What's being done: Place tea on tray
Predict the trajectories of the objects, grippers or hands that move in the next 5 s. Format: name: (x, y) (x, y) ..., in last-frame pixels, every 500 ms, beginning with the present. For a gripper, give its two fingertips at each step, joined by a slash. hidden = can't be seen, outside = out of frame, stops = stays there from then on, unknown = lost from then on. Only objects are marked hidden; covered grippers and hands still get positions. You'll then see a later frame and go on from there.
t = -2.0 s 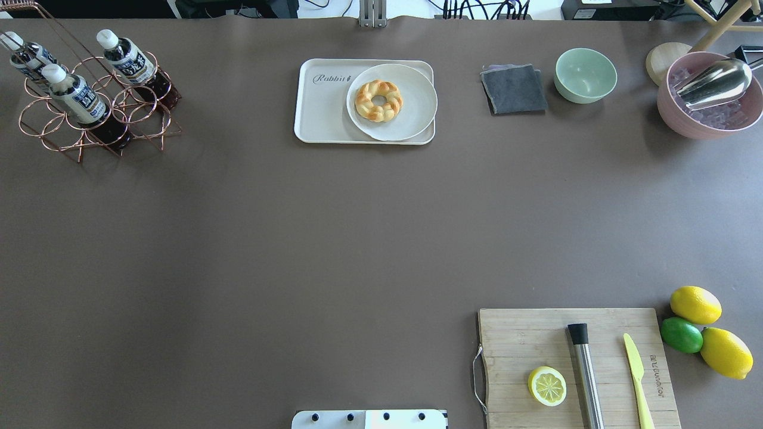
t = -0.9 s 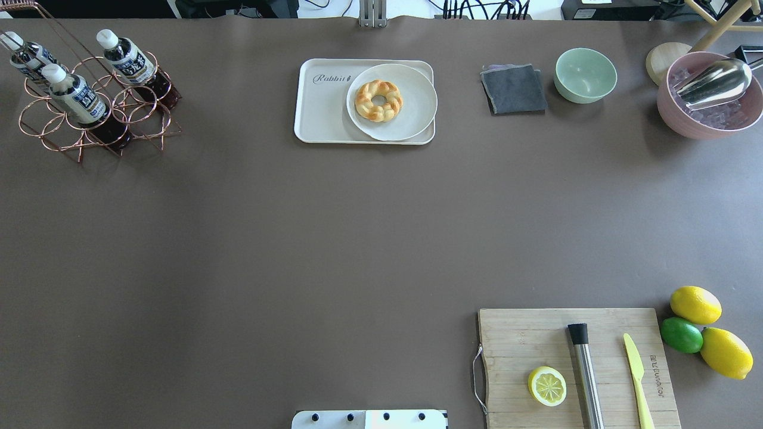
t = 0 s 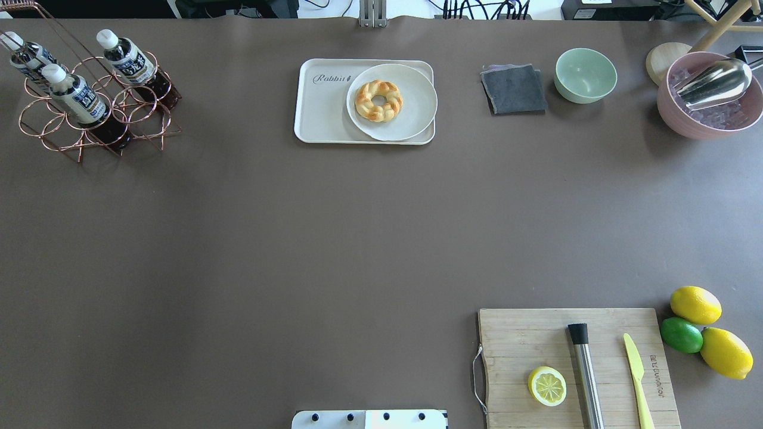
robot's left gripper: outside outside outside outside outside outside (6, 81)/(50, 85) (19, 74)/(58, 80) (31, 76)/(68, 83) (46, 78)/(73, 83) (52, 77)/(70, 82)

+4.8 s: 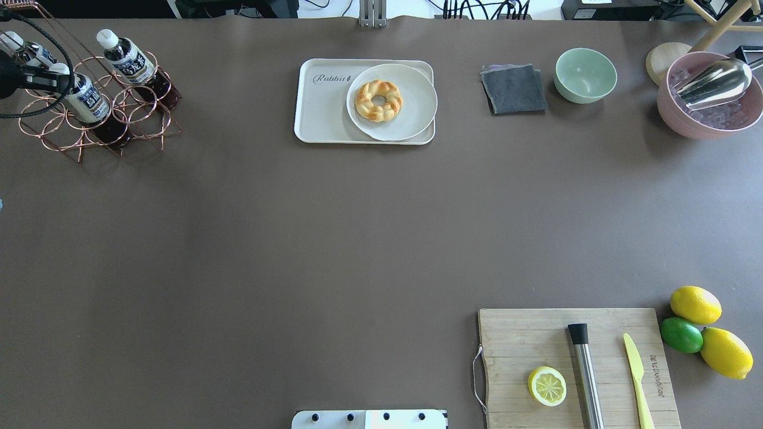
dark tea bottle with white cap: (92, 108) (90, 108) (89, 108) (89, 108) (85, 103) (63, 79) (42, 67) (54, 72) (114, 102) (226, 158) (335, 213)
robot's left gripper: (53, 78)/(70, 82) (43, 75)/(71, 82) (46, 76)/(68, 81) (45, 72)/(70, 78) (46, 65)/(64, 69) (23, 31)/(42, 35) outside/(2, 18) outside (51, 36)/(73, 37) (201, 110)/(223, 110) (307, 175)/(328, 174)

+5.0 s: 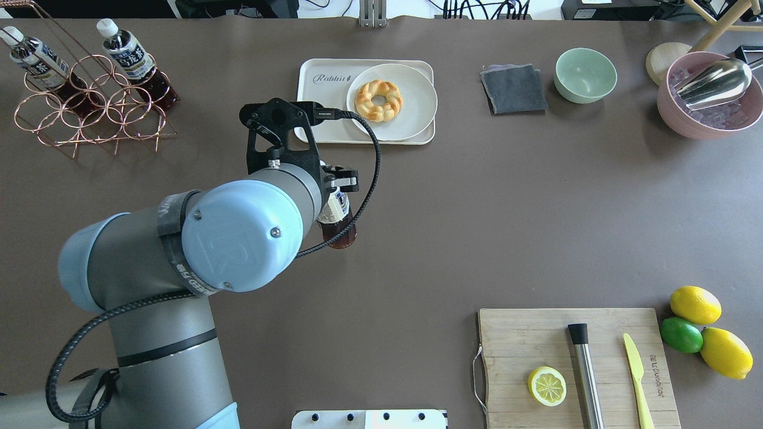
dark tea bottle with white cap: (334, 212) (355, 231) (371, 246) (376, 250) (373, 251) (370, 251) (370, 251) (370, 251) (370, 251) (369, 249) (363, 227)
robot's left gripper: (303, 172)/(324, 172) (337, 203)/(357, 203) (344, 218)/(364, 218) (327, 222)/(374, 223) (298, 193)/(356, 195) (175, 104)/(233, 116) (37, 60)/(92, 80) outside/(7, 76) outside outside outside
robot's right gripper: outside outside outside outside (640, 148)/(676, 137) (498, 153)/(544, 154) (386, 197)/(440, 205) (357, 235)/(409, 237) (347, 238)/(394, 237) (351, 237)/(382, 236) (351, 219)/(372, 218)

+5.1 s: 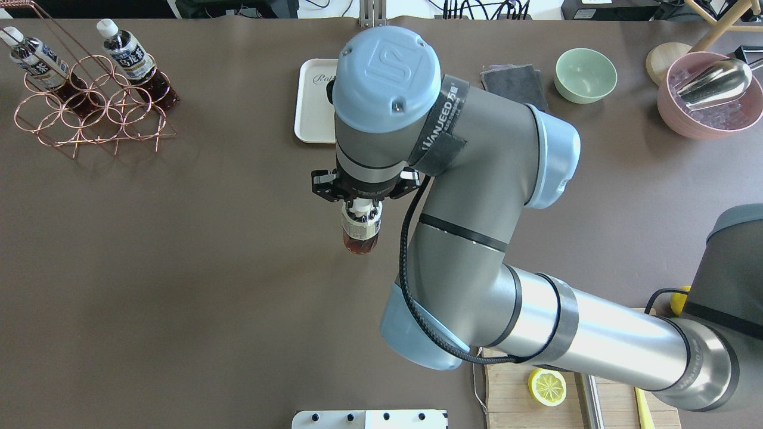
dark tea bottle with white cap: (361, 222) (343, 166) (326, 110) (314, 73) (315, 78) (317, 82) stops
robot's right gripper: (350, 207)/(371, 206) (320, 110)/(341, 110) (300, 50)/(320, 50) (297, 46)/(315, 46) (295, 53)/(313, 53) (294, 56)/(313, 56) (286, 55)/(318, 55) (302, 35)/(339, 35) (415, 50)/(453, 46) (567, 77)/(611, 63) (761, 103)/outside

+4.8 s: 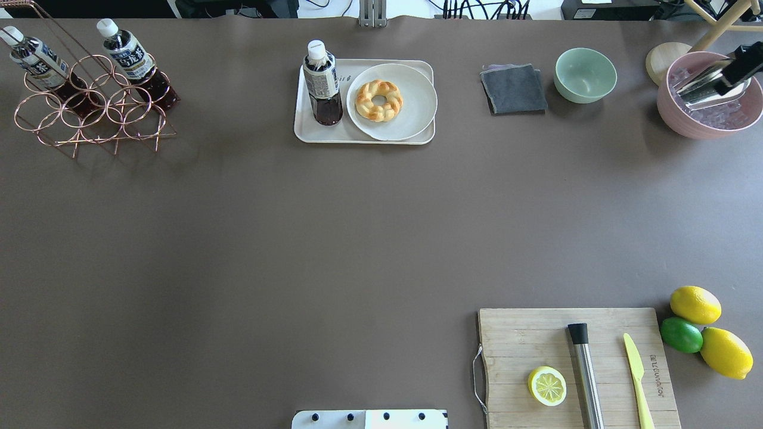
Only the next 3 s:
robot's right gripper: (707, 91)/(749, 72) outside outside outside outside stops

